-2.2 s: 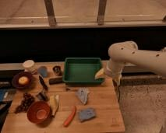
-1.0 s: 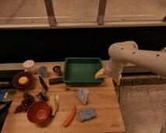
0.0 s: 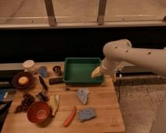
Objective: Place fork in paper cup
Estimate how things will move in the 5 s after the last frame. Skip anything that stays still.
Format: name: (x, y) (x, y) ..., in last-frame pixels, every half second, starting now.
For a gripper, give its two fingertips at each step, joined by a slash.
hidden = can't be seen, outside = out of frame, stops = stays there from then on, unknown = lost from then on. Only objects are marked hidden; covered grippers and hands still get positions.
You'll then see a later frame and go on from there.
robot's right gripper: (93, 78)/(112, 80) (81, 78)/(98, 76) (78, 79)/(95, 75) (70, 81)/(86, 76) (67, 83)/(82, 78) (64, 85)/(79, 79) (61, 90)/(75, 83) (61, 92)/(75, 85) (61, 91)/(75, 85) (57, 93)/(72, 85) (61, 96)/(74, 88)

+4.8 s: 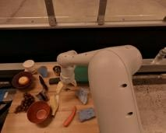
metal fork: (73, 90) (73, 90) (73, 90) (73, 90) (71, 93) (66, 98) stops
crumpled grey cloth: (83, 95) (83, 95) (83, 95) (83, 95) (82, 97) (80, 101) stops
robot's right gripper: (59, 95)/(73, 87) (62, 96)/(74, 89) (63, 98)/(75, 90) (63, 97)/(74, 90) (67, 95)/(72, 92) (67, 96)/(68, 95) (67, 95)/(69, 93) (60, 94)/(70, 86) (57, 97)/(70, 87) (56, 100)/(69, 90) (55, 104)/(68, 94)

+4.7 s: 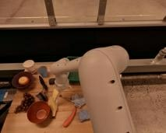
metal fork: (66, 98) (66, 98) (66, 98) (66, 97) (64, 98) (66, 97) (69, 85) (71, 76) (69, 70) (62, 63) (60, 63)
robot's right gripper: (55, 102)/(68, 92) (55, 104)/(69, 94) (60, 103)/(69, 97) (64, 100)/(66, 99) (64, 100)/(65, 99) (64, 97)/(65, 97) (68, 85)/(69, 85) (72, 77)/(72, 76) (69, 70)/(69, 69) (60, 64)/(61, 63) (59, 63)/(60, 63)

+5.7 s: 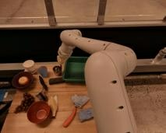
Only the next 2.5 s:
metal fork: (61, 63) (54, 58) (48, 53) (44, 52) (41, 51) (39, 51)
robot's right gripper: (59, 64)/(60, 63) (51, 59)/(52, 59) (48, 56)/(49, 55) (44, 55)/(45, 54) (40, 54)/(41, 54) (37, 54)/(37, 53)

